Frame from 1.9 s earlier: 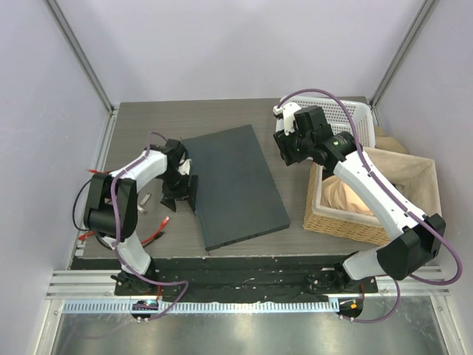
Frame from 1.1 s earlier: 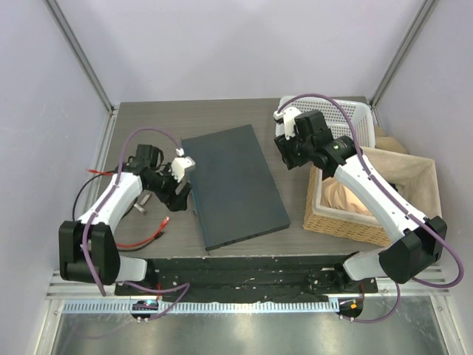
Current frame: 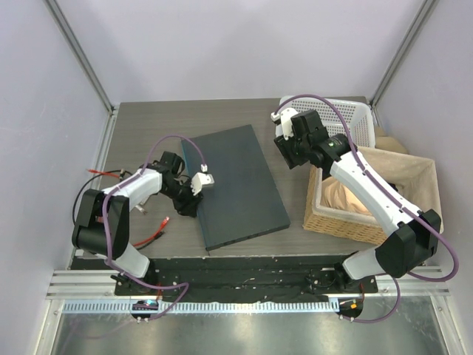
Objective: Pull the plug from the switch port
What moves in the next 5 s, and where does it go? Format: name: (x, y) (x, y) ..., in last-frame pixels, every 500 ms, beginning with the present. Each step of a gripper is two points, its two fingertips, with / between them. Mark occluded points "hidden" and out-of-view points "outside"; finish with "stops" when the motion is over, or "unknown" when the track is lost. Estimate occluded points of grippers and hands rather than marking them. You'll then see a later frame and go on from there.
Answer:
small silver plug module: hidden hidden hidden (183, 212) (183, 212) (183, 212) hidden (158, 213) hidden (138, 197) (138, 197)
robot's left gripper: (195, 209)/(197, 215) (195, 213)/(195, 214) (190, 213)/(190, 214) (178, 209)/(181, 222) (176, 200)/(180, 221) (180, 200)/(181, 216) (183, 211)/(183, 215) (159, 217)/(159, 219) (137, 201)/(141, 204) (137, 176)/(157, 180) (148, 185)/(164, 171)
robot's right gripper: (287, 159)/(298, 152) (286, 160)/(297, 153) (286, 161)/(297, 154) (284, 158)/(295, 151) (284, 159)/(295, 151) (285, 160)/(296, 153) (285, 162)/(296, 154) (277, 168)/(287, 160) (272, 169)/(282, 160) (269, 169)/(279, 161) (254, 174)/(263, 165)

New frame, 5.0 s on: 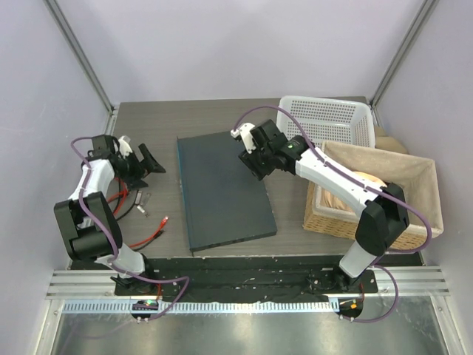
dark grey network switch: (223, 188) (223, 188) (223, 188) (223, 188) (223, 188) (223, 188) (223, 188) (223, 184) (223, 176) (225, 175) (227, 174)
small silver plug module: hidden hidden hidden hidden hidden hidden hidden hidden (207, 209) (219, 209) (231, 209)
white perforated plastic basket: (325, 127) (325, 127) (325, 127) (325, 127) (325, 127) (325, 127) (325, 127) (326, 125) (327, 120) (326, 118) (326, 116)
robot's left gripper: (148, 185)/(164, 171) (152, 174)/(162, 178) (164, 187)/(169, 197) (165, 174)/(170, 184) (168, 121)/(172, 122) (187, 136)/(188, 136) (185, 136)/(186, 137) (178, 141)/(179, 141) (161, 174)/(161, 175) (179, 181)/(180, 181) (177, 136)/(179, 136)
robot's right gripper: (254, 174)/(263, 165) (251, 175)/(261, 166) (245, 177)/(254, 168) (239, 184)/(244, 177) (263, 205)/(263, 205) (277, 230)/(277, 230) (273, 243)/(273, 243) (272, 231)/(272, 231) (289, 161)/(289, 161) (249, 150)/(250, 149) (275, 182)/(275, 182)

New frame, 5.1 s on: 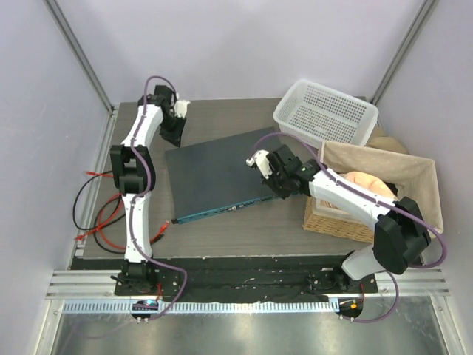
dark grey network switch: (227, 174) (224, 179) (207, 188) (189, 193) stops
small silver plug module: (234, 209) (236, 214) (234, 210) (230, 200) (231, 198) stops
robot's left gripper: (178, 144)/(180, 145) (172, 159)/(174, 159) (165, 185)/(166, 186) (148, 190)/(149, 191) (169, 170)/(173, 171) (173, 186)/(176, 188) (173, 192)/(176, 193) (174, 195)/(177, 197) (176, 194)/(179, 195) (176, 197)/(179, 198) (176, 199)/(179, 200)
robot's right gripper: (279, 191)/(279, 191) (285, 200)/(285, 200) (282, 196)/(282, 196) (241, 163)/(241, 163) (258, 158)/(269, 143) (255, 206)/(261, 189) (238, 201)/(240, 187) (234, 200)/(234, 189) (234, 200)/(234, 189) (239, 200)/(242, 187) (235, 200)/(237, 190)

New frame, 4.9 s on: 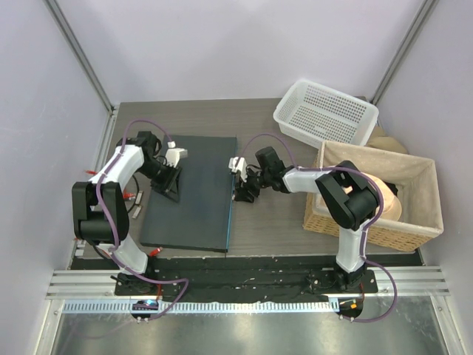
dark grey network switch: (191, 193) (191, 193) (191, 193) (191, 193) (191, 193) (191, 193) (191, 193) (191, 193) (199, 194) (215, 197) (217, 197)
small silver plug module: (233, 197) (233, 197) (233, 197) (233, 197) (233, 197) (233, 197) (233, 197) (233, 197) (241, 198) (258, 200) (259, 200)
robot's right gripper: (236, 200)/(238, 189) (235, 201)/(237, 189) (233, 204)/(235, 193) (233, 203)/(234, 197) (249, 200)/(249, 200) (251, 205)/(252, 194) (236, 204)/(237, 194) (234, 199)/(234, 197) (242, 198)/(242, 196) (265, 204)/(265, 199) (266, 208)/(266, 195)

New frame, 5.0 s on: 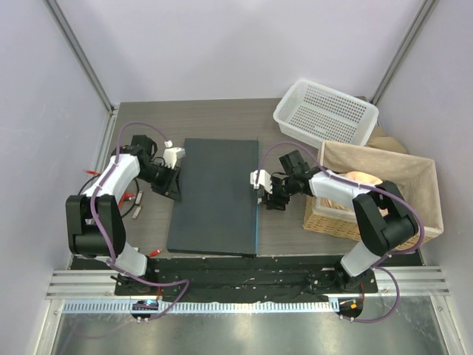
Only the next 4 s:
small silver plug module: (259, 200) (259, 200) (266, 201) (262, 175) (181, 203) (140, 205) (142, 209) (146, 212) (146, 212)
robot's left gripper: (178, 198)/(181, 199) (178, 196)/(181, 198) (178, 194)/(181, 196) (173, 185)/(177, 187) (110, 155)/(140, 155) (101, 153)/(133, 151) (101, 153)/(133, 151) (113, 157)/(143, 156) (127, 165)/(152, 162)
robot's right gripper: (267, 208)/(267, 195) (261, 203)/(261, 199) (275, 204)/(275, 201) (273, 183)/(274, 180) (188, 205)/(188, 203) (139, 209)/(140, 207) (132, 215)/(145, 206) (184, 149)/(207, 136) (230, 155)/(252, 137)

